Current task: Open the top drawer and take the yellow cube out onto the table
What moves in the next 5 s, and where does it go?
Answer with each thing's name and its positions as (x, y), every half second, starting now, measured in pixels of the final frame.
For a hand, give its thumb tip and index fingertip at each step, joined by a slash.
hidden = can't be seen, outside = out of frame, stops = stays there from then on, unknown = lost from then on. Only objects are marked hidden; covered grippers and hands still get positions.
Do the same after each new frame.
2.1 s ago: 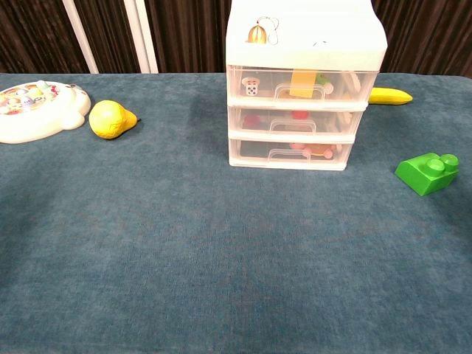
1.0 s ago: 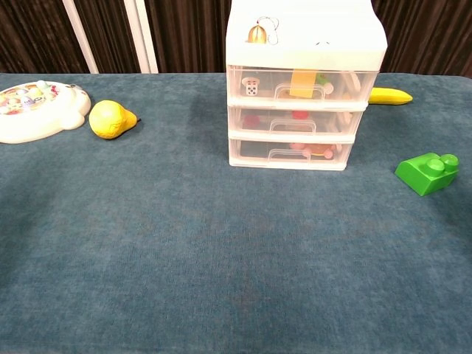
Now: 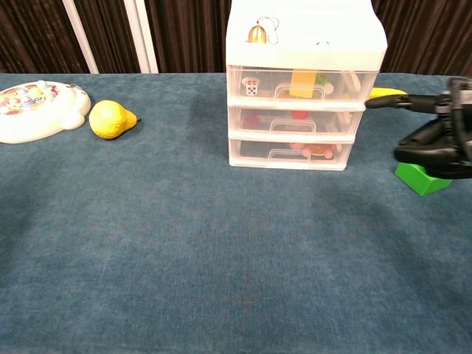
yellow cube: (303, 82) (303, 82) (303, 82) (303, 82) (303, 82) (303, 82) (301, 81) (298, 80) (295, 81) stops
black and silver robot hand: (396, 153)/(367, 104) (322, 146)/(314, 102) (297, 131)/(299, 91) (288, 132)/(293, 95) (286, 133)/(293, 97) (276, 131)/(282, 96) (269, 130)/(277, 96) (264, 128)/(273, 95) (262, 127)/(270, 96) (262, 128)/(269, 97) (261, 130)/(267, 99)

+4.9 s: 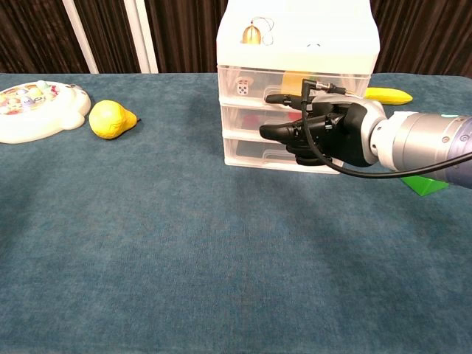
yellow cube: (294, 83) (293, 84) (292, 89) (293, 93) stops
clear plastic drawer: (294, 80) (293, 80) (291, 86) (291, 90) stops
green and white glue stick: (314, 83) (313, 83) (314, 89) (316, 94) stops
black and silver robot hand: (261, 131)/(267, 99) (260, 130)/(265, 99) (259, 139)/(262, 105) (262, 146)/(263, 111) (273, 147)/(271, 112) (288, 152)/(281, 110) (303, 143)/(293, 93) (311, 118)/(303, 67) (301, 119)/(285, 80) (297, 121)/(282, 84) (296, 118)/(280, 88)

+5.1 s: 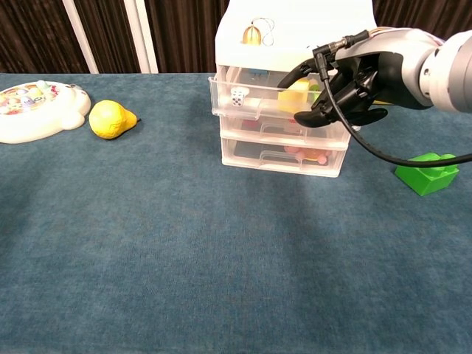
yellow cube: (293, 97) (292, 103) (293, 109) (292, 114) (292, 117) stops
clear plastic drawer: (291, 92) (290, 97) (291, 103) (290, 108) (290, 112) stops
green and white glue stick: (315, 97) (313, 102) (313, 108) (313, 112) (313, 116) stops
black and silver robot hand: (296, 117)/(280, 88) (297, 114)/(279, 94) (302, 125)/(282, 105) (303, 128)/(280, 108) (304, 131)/(280, 110) (309, 127)/(285, 104) (317, 114)/(293, 84) (337, 90)/(299, 40) (332, 85)/(285, 33) (325, 105)/(270, 58) (324, 107)/(266, 67)

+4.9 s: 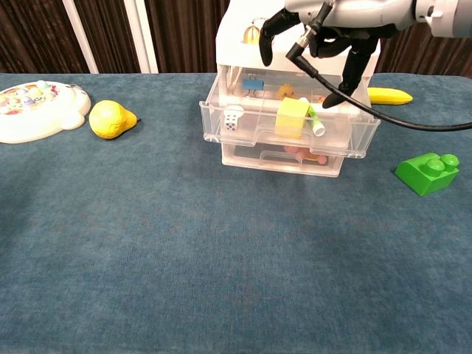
yellow cube: (292, 118) (292, 118) (292, 118) (292, 118) (292, 118) (292, 118) (292, 117) (295, 114) (297, 97) (352, 18) (440, 40)
green and white glue stick: (313, 117) (313, 117) (313, 117) (313, 117) (313, 117) (313, 117) (312, 118) (312, 119) (306, 122) (287, 129) (287, 129)
black and silver robot hand: (324, 105)/(267, 63) (324, 114)/(264, 80) (321, 117)/(259, 91) (319, 119)/(256, 99) (317, 123)/(259, 105) (315, 129)/(267, 111) (314, 128)/(275, 112) (312, 121)/(279, 109) (310, 110)/(284, 91) (363, 33)/(336, 1) (456, 57)/(426, 23)

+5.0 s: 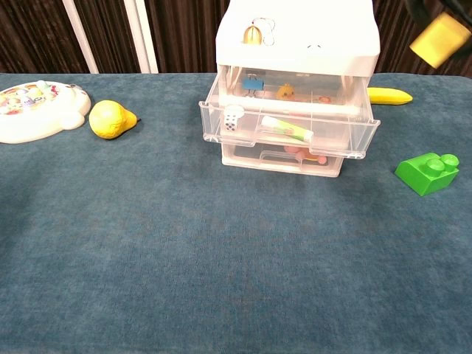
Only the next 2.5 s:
yellow cube: (440, 40) (469, 122) (464, 186) (445, 216) (435, 219) (435, 219)
black and silver robot hand: (456, 57)/(426, 23) (471, 136)/(460, 108) (469, 198)/(458, 174) (462, 229)/(431, 206) (461, 226)/(398, 184) (471, 148)/(459, 96)

